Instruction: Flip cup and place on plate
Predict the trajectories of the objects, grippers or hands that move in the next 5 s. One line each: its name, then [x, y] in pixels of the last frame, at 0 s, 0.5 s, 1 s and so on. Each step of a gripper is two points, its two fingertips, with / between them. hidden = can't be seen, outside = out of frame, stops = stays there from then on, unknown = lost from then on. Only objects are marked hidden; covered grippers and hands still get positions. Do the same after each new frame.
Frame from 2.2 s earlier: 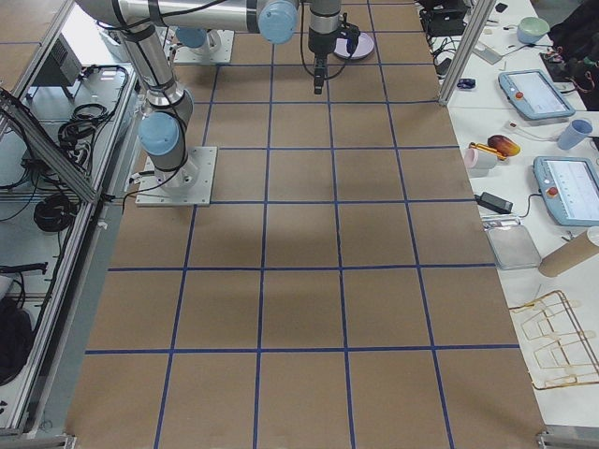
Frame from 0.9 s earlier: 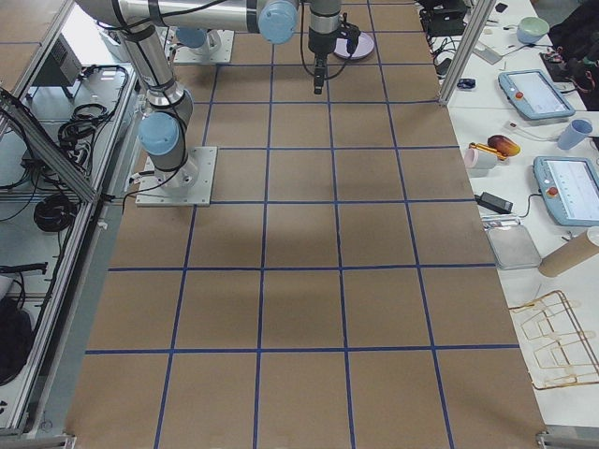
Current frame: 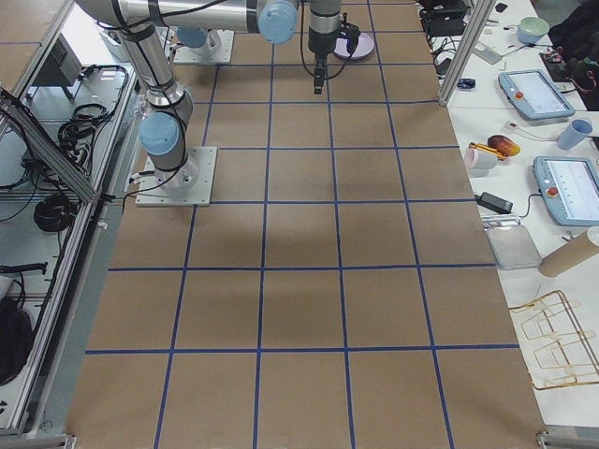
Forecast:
robot's left gripper: outside outside outside outside outside outside outside outside [276, 0]/outside [274, 5]/[279, 3] [275, 8]/[280, 5]

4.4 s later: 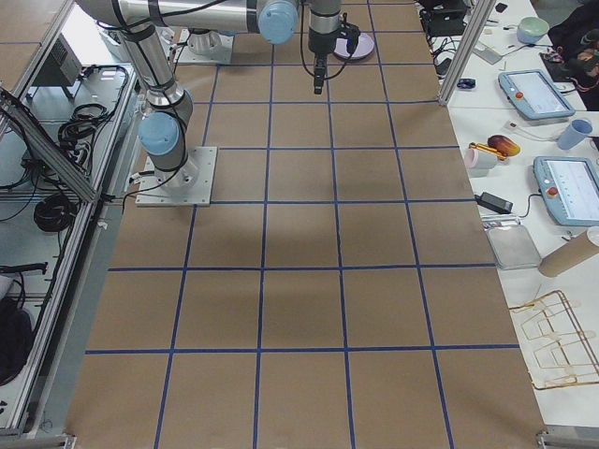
robot's left gripper: [274, 4]/[279, 2] [275, 7]/[280, 4] [277, 9]/[279, 7] [281, 3]/[282, 2] outside outside outside outside outside [344, 13]/[344, 15] [347, 25]/[347, 26]

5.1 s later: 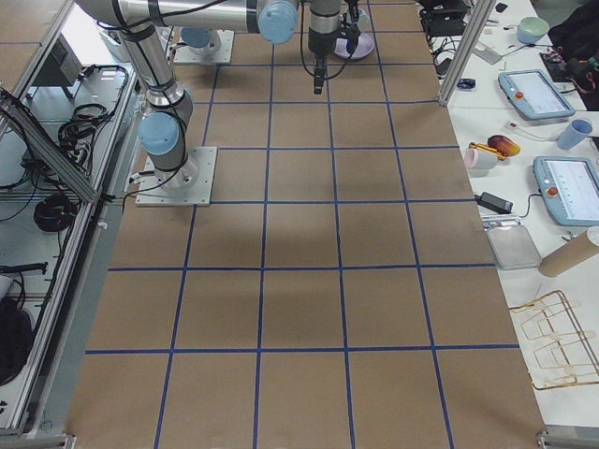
robot's left gripper: [347, 27]/[347, 28] [348, 31]/[349, 33] [348, 33]/[348, 35] [346, 31]/[348, 37] [348, 21]/[351, 33] [348, 4]/[351, 16] outside/[342, 2] outside outside stops

